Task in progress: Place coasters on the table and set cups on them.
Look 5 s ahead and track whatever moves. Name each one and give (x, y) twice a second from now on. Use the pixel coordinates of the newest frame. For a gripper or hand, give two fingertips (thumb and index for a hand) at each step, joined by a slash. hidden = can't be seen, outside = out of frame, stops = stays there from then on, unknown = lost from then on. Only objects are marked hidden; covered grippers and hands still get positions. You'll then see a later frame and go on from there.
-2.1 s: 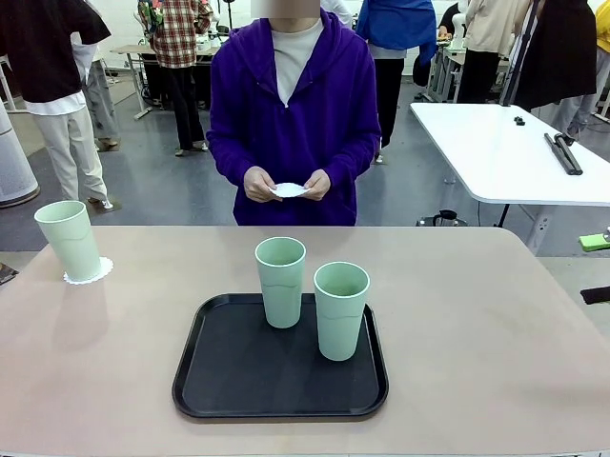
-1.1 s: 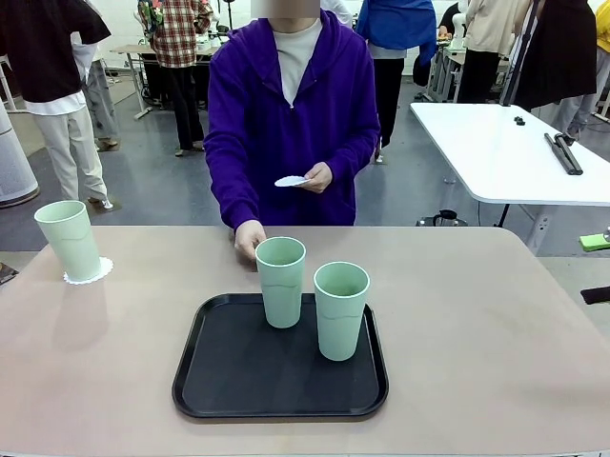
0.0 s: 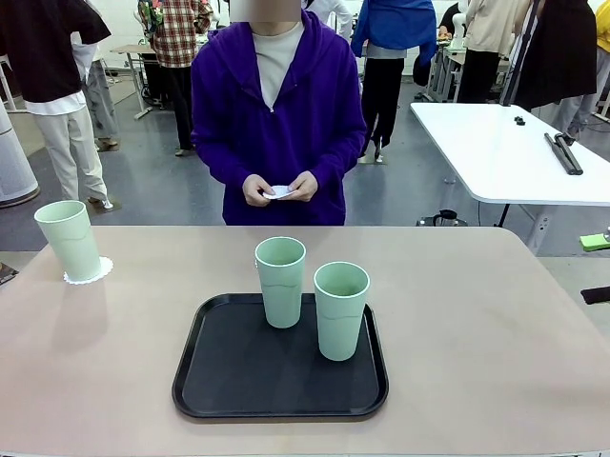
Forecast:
white paper coaster: (279, 191) (274, 192) (275, 193) (285, 192) (291, 190) stops
hand on the left: (274, 193)/(270, 202) (268, 194)/(265, 203) (268, 195)/(266, 203) (279, 194)/(276, 202) (286, 191)/(284, 200) stops
hand on the right: (289, 189)/(281, 198) (281, 187)/(275, 199) (282, 188)/(276, 200) (292, 187)/(286, 199) (299, 186)/(291, 198) stops
robot's left gripper: outside outside outside outside outside outside (56, 214)/(58, 205) (124, 245)/(125, 221) (168, 282)/(168, 255) (175, 292)/(175, 265) (178, 291)/(178, 264)

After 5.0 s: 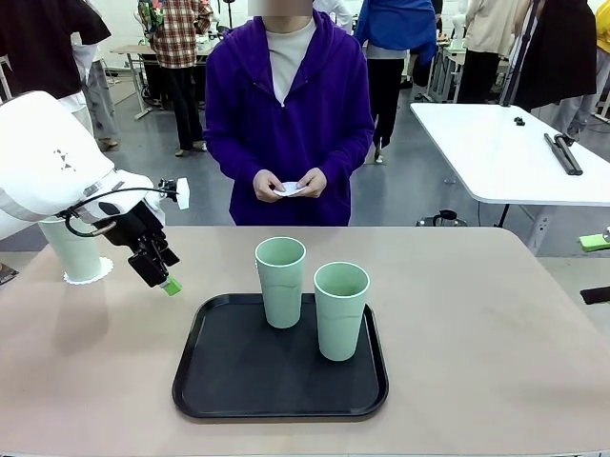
robot's left gripper: (178, 291)/(178, 264) (202, 272)/(214, 243) (215, 276)/(226, 251) (236, 284)/(244, 258) (234, 282)/(242, 257) (242, 289)/(250, 264) (249, 302)/(258, 279) (261, 305)/(270, 280) (267, 307)/(276, 282) (280, 311)/(290, 286) (293, 317)/(303, 291)

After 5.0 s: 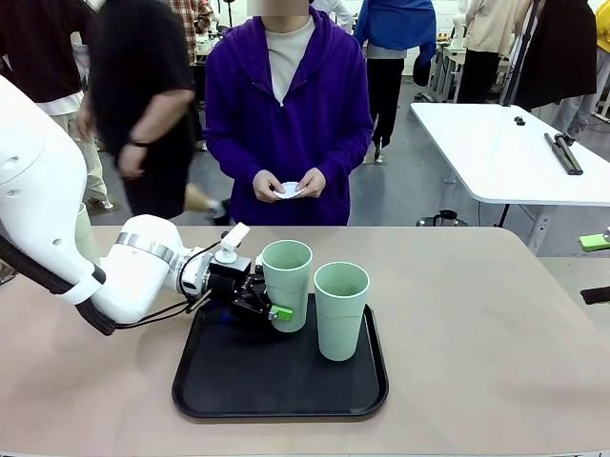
light green cup: (287, 285) (291, 283) (285, 261) (281, 236) (276, 211) (272, 190) (270, 186) (269, 185) (268, 191) (270, 211) (272, 222)
robot's left gripper: (293, 317)/(303, 291) (300, 314)/(308, 291) (296, 296)/(305, 273) (292, 226)/(300, 205) (292, 224)/(298, 203) (283, 218)/(288, 200) (281, 208)/(285, 192) (282, 208)/(286, 193) (281, 213)/(285, 198) (282, 236)/(287, 220) (284, 245)/(290, 228)

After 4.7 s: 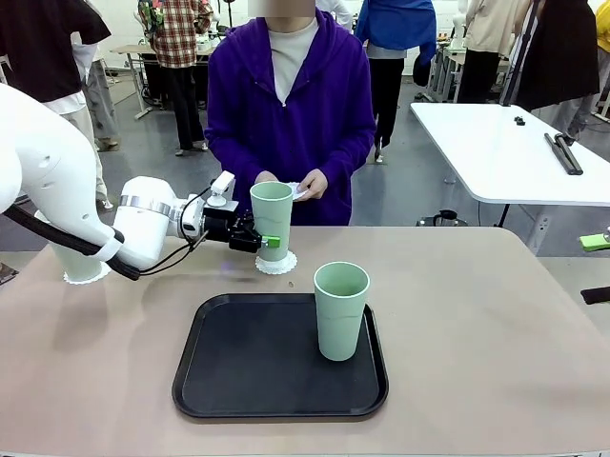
robot's left gripper: (283, 243)/(288, 226) (284, 247)/(291, 230) (285, 251)/(291, 234) (284, 251)/(290, 234) (284, 253)/(290, 236) (282, 256)/(289, 236) (282, 256)/(289, 236) (276, 257)/(284, 238) (269, 259)/(277, 238) (252, 263)/(259, 241) (223, 259)/(226, 237)

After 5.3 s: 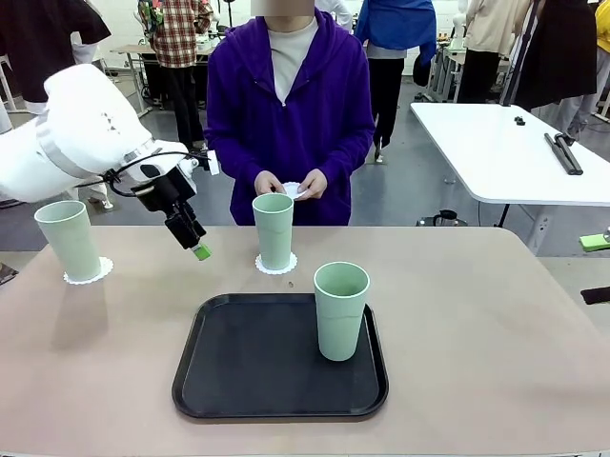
robot's left gripper: (207, 257)/(204, 237) (176, 259)/(167, 236) (160, 274)/(150, 246) (163, 269)/(153, 242) (164, 269)/(153, 242) (147, 268)/(128, 247) (93, 279)/(56, 271) (82, 250)/(67, 253) outside/(17, 251) outside outside

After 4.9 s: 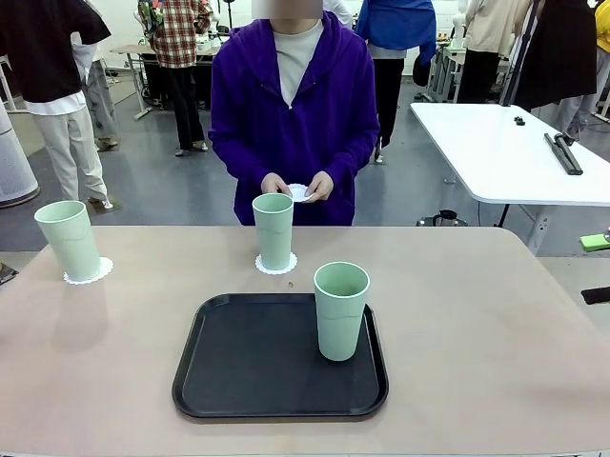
white paper coaster: (296, 192) (316, 195) (335, 197) (406, 237) (466, 276) stops
hand on the left: (290, 194)/(287, 201) (290, 193)/(290, 199) (291, 191)/(292, 198) (287, 191)/(291, 195) (283, 191)/(287, 192) (283, 190)/(288, 193) (276, 197)/(276, 205) (271, 200)/(270, 211) (271, 205)/(270, 216) outside outside
hand on the right: (307, 193)/(302, 202) (328, 194)/(322, 203) (349, 196)/(342, 203) (408, 228)/(409, 230) (451, 255)/(460, 258) (382, 222)/(380, 231) (297, 200)/(296, 211) (282, 200)/(283, 211) (289, 205)/(289, 218) outside outside
robot's right gripper: (586, 296)/(583, 246) (586, 296)/(583, 246) (586, 296)/(583, 246) (586, 296)/(583, 246) (586, 296)/(583, 246) (586, 296)/(583, 246) (586, 296)/(583, 246) (586, 296)/(583, 246) (584, 293)/(579, 245) (537, 255)/(515, 242) (464, 267)/(449, 286)

